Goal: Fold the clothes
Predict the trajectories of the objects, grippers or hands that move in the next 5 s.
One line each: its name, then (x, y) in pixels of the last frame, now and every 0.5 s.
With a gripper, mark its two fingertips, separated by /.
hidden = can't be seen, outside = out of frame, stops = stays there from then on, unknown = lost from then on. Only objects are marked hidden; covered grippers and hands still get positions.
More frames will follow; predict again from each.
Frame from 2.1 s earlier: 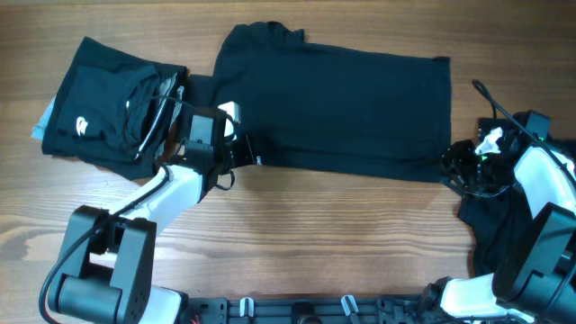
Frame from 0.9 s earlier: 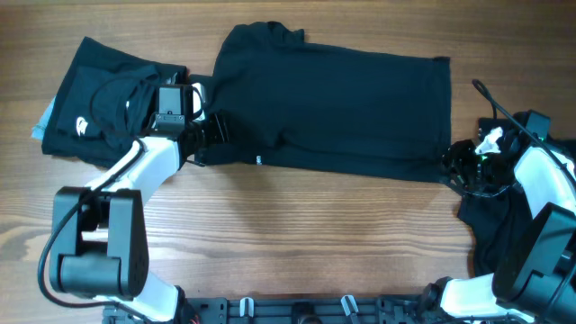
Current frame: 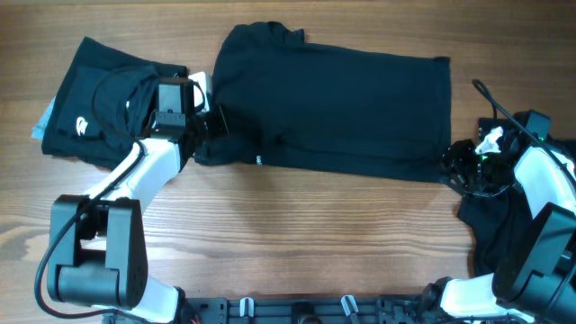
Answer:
black t-shirt: (325, 105) (325, 105) (325, 105) (325, 105) (325, 105) (325, 105) (325, 105) (325, 105) (322, 107) (308, 114) (308, 114)
robot's left gripper: (226, 114)/(226, 114) (228, 110)/(235, 107) (258, 150)/(277, 145) (258, 134)/(266, 131) (271, 108)/(274, 107) (264, 123)/(264, 122) (279, 105)/(279, 105) (246, 120)/(250, 119) (203, 147)/(203, 147) (183, 146)/(183, 146) (183, 146)/(183, 146)
robot's right gripper: (431, 164)/(443, 181) (431, 164)/(444, 180) (431, 163)/(444, 179) (431, 163)/(444, 179) (431, 163)/(444, 179) (431, 163)/(444, 179) (432, 162)/(444, 179) (432, 162)/(444, 178) (437, 163)/(450, 179) (413, 168)/(428, 179) (407, 175)/(420, 185)

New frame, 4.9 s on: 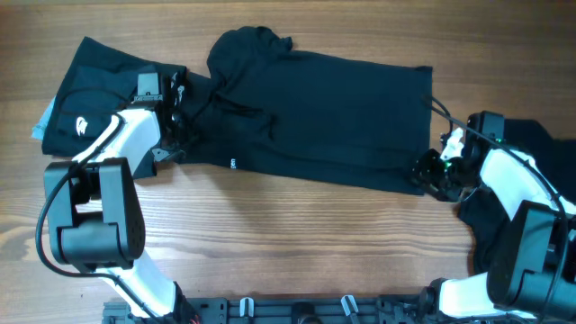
black t-shirt: (308, 114) (308, 114) (308, 114) (308, 114) (308, 114) (308, 114) (308, 114) (310, 121) (310, 129) (305, 144) (301, 153)
robot's left gripper: (183, 146)/(183, 146) (183, 146)/(183, 146) (188, 147)/(188, 147) (257, 135)/(257, 135) (256, 114)/(257, 114) (229, 102)/(245, 101) (176, 160)/(194, 152) (173, 173)/(195, 162) (185, 181)/(185, 181) (172, 203)/(177, 200) (169, 71)/(193, 67)
robot's right gripper: (408, 177)/(423, 187) (417, 157)/(417, 157) (409, 154)/(419, 162) (406, 180)/(407, 181) (409, 189)/(412, 191) (429, 190)/(439, 197) (408, 184)/(424, 195) (412, 189)/(417, 193) (429, 214)/(431, 216) (440, 199)/(450, 208) (452, 114)/(470, 127)

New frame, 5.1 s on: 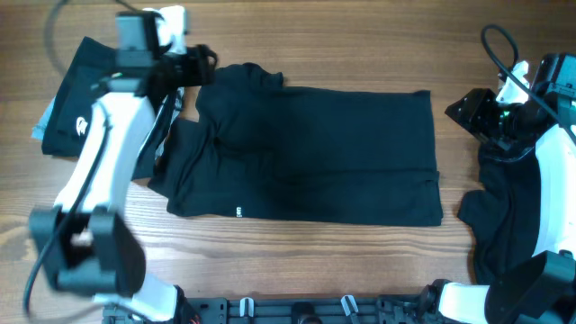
robot's left gripper: (189, 59)/(213, 58) (234, 65)/(258, 68) (249, 72)/(249, 72) (229, 104)/(249, 103) (229, 101)/(243, 100) (239, 47)/(240, 47) (240, 97)/(244, 96) (216, 101)/(231, 100) (247, 104)/(247, 104) (218, 101)/(229, 99) (240, 108)/(240, 108)
robot's right gripper: (451, 113)/(469, 126) (446, 121)/(464, 135) (445, 125)/(463, 138) (446, 123)/(464, 136) stops

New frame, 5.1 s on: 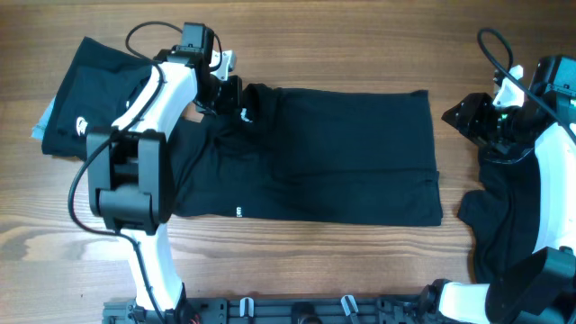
robot's left gripper: (240, 106)/(241, 106) (252, 116)/(258, 116) (281, 117)/(282, 117) (248, 101)/(268, 101) (267, 115)/(283, 119) (283, 110)/(286, 112) (258, 106)/(258, 106) (221, 80)/(221, 80) (240, 101)/(250, 102) (242, 114)/(254, 114) (245, 112)/(246, 112)

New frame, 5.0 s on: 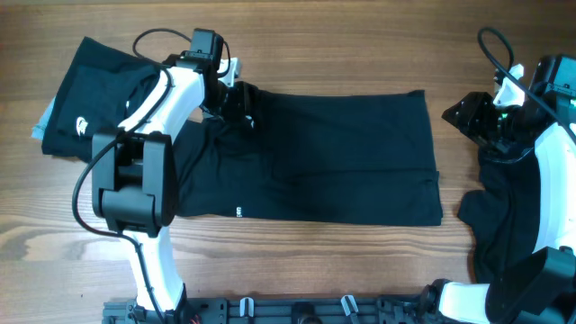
robot's left gripper: (243, 112)/(244, 112) (196, 88)/(196, 88) (184, 91)/(192, 90) (202, 115)/(211, 115) (229, 95)/(238, 96) (225, 89)/(235, 91) (229, 93)/(238, 95) (217, 94)/(217, 94) (212, 89)/(214, 90) (231, 94)/(239, 97) (220, 97)/(222, 98)

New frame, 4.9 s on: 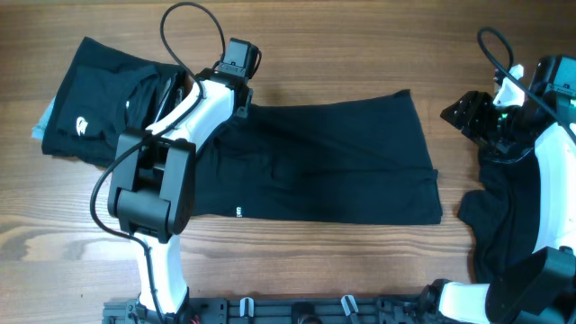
robot's left gripper: (220, 98)/(225, 100) (246, 93)/(246, 93) (238, 87)/(240, 85) (217, 94)/(220, 93) (209, 101)/(227, 104) (203, 105)/(221, 107) (209, 110)/(227, 114) (220, 105)/(220, 105) (218, 84)/(218, 84) (209, 88)/(212, 88) (199, 121)/(214, 118)
robot's right gripper: (446, 116)/(467, 132) (446, 116)/(467, 131) (446, 115)/(467, 131) (446, 115)/(467, 131) (446, 115)/(467, 131) (446, 115)/(468, 130) (446, 115)/(468, 130) (446, 115)/(468, 130) (446, 115)/(468, 130) (452, 94)/(472, 107) (405, 100)/(425, 108)

